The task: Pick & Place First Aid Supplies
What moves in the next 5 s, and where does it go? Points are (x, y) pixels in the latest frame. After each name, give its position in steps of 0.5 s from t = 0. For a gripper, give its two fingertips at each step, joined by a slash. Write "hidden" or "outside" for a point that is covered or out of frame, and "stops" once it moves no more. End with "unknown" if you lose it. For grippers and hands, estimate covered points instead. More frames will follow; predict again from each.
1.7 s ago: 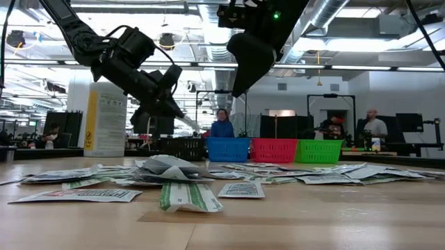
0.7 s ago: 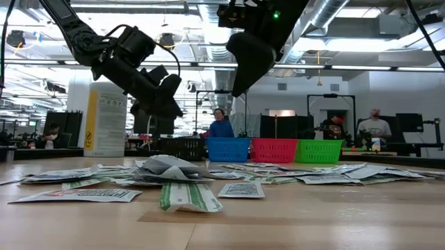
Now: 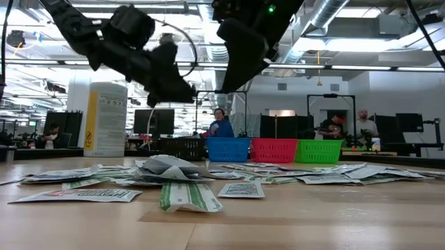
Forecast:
wide white-backed wrapped bandage: (273, 180) (273, 180) (273, 180) (273, 180) (273, 180) (273, 180) (273, 180) (275, 181) (286, 181) stops
robot's left gripper: (194, 100)/(197, 95) (194, 54)/(192, 43) (185, 39)/(180, 26) (185, 41)/(181, 28) (185, 41)/(181, 28) (186, 43)/(182, 30) (181, 55)/(179, 42) (182, 53)/(180, 40) (183, 51)/(180, 38) stops
robot's right gripper: (224, 92)/(231, 90) (215, 87)/(223, 86) (233, 129)/(241, 126) (237, 150)/(247, 150) (230, 146)/(239, 147) (221, 185)/(230, 185) (225, 190)/(231, 190) (234, 194)/(234, 194) (242, 165)/(242, 165) (240, 164)/(245, 163) (243, 188)/(251, 186)

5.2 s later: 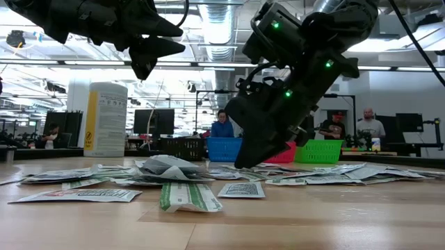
green-printed wrapped bandage: (241, 169) (244, 157) (247, 118) (245, 48) (232, 21) (215, 28) (210, 33) stops
robot's left gripper: (184, 49)/(181, 35) (184, 48)/(182, 35) (185, 48)/(183, 34) (193, 40)/(194, 26) (193, 42)/(195, 29) (200, 39)/(202, 27) (202, 32)/(204, 20) (204, 36)/(206, 24) (206, 43)/(209, 31) (209, 34)/(209, 34) (209, 35)/(209, 35)
robot's right gripper: (247, 194)/(254, 192) (252, 187)/(252, 187) (248, 119)/(248, 119) (238, 39)/(238, 39) (236, 24)/(236, 24) (212, 32)/(212, 32) (210, 36)/(210, 36) (209, 34)/(209, 34) (209, 35)/(209, 35) (209, 35)/(209, 35) (208, 36)/(212, 39)

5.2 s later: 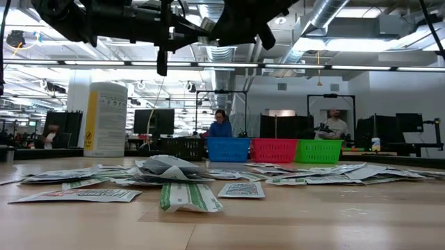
green-printed wrapped bandage: (208, 32) (206, 44) (196, 78) (190, 111) (187, 120) hidden hidden hidden hidden hidden hidden
robot's left gripper: (209, 35)/(209, 35) (206, 44)/(207, 43) (194, 82)/(194, 81) (190, 116)/(190, 115) (187, 121)/(190, 118) (186, 122)/(192, 115) (195, 89)/(198, 82) (200, 33)/(198, 24) (195, 7)/outside (194, 4)/outside (193, 7)/outside
robot's right gripper: (209, 39)/(216, 45) (220, 61)/(233, 68) (228, 71)/(240, 76) (223, 108)/(236, 110) (221, 112)/(234, 115) (221, 112)/(234, 114) (222, 113)/(235, 115) (243, 79)/(254, 81) (317, 58)/(322, 62) (367, 42)/(373, 57) (310, 18)/(311, 48)

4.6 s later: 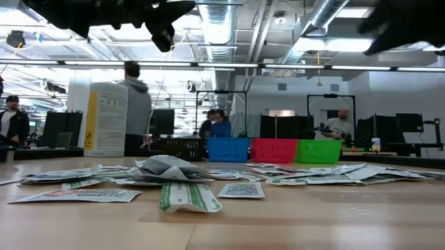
wide white-backed wrapped bandage: (286, 181) (286, 181) (286, 181) (286, 181) (286, 182) (286, 182) (281, 151) (260, 89) hidden hidden hidden
large white printed packet: (329, 179) (329, 179) (329, 179) (332, 180) (337, 182) (342, 183) (347, 179) (345, 182) stops
robot's left gripper: (194, 4)/outside (193, 7)/outside outside outside outside outside outside outside outside (193, 2)/outside (193, 2)/outside
robot's right gripper: (355, 34)/(361, 54) (310, 34)/(309, 64) (308, 113)/(298, 124) (295, 190)/(283, 180) (291, 201)/(286, 195) (278, 189)/(278, 189) (267, 122)/(266, 122) (254, 74)/(254, 74) outside outside outside

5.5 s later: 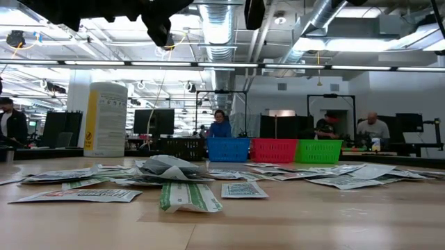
wide white-backed wrapped bandage: hidden hidden hidden hidden hidden hidden hidden (202, 33) (185, 83) (183, 120) (182, 137)
robot's left gripper: outside outside outside outside outside outside outside (194, 38)/(194, 37) (180, 85)/(180, 85) (177, 112)/(178, 113) (181, 113)/(184, 114)
robot's right gripper: outside outside outside outside outside/(210, 2) outside outside outside outside/(246, 2) (244, 2)/(245, 15) (245, 4)/(246, 17)

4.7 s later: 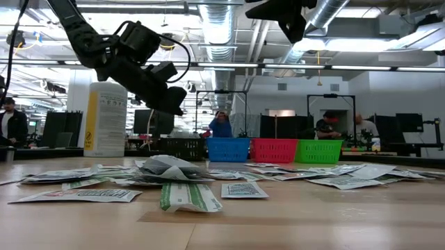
robot's left gripper: (181, 113)/(182, 113) (184, 107)/(187, 107) (179, 81)/(182, 80) (182, 71)/(183, 71) (193, 95)/(193, 97) (200, 106)/(200, 109) (203, 126)/(202, 129) (204, 123)/(203, 126) (202, 78)/(202, 82) (197, 27)/(199, 27) outside
robot's right gripper: (245, 4)/(246, 17) (245, 4)/(246, 16) (243, 6)/(244, 19) (237, 21)/(239, 32) (235, 42)/(238, 52) (236, 48)/(239, 57) (238, 53)/(241, 62) (238, 54)/(241, 63) (236, 52)/(240, 60) (252, 43)/(253, 55) (299, 32)/(300, 48)

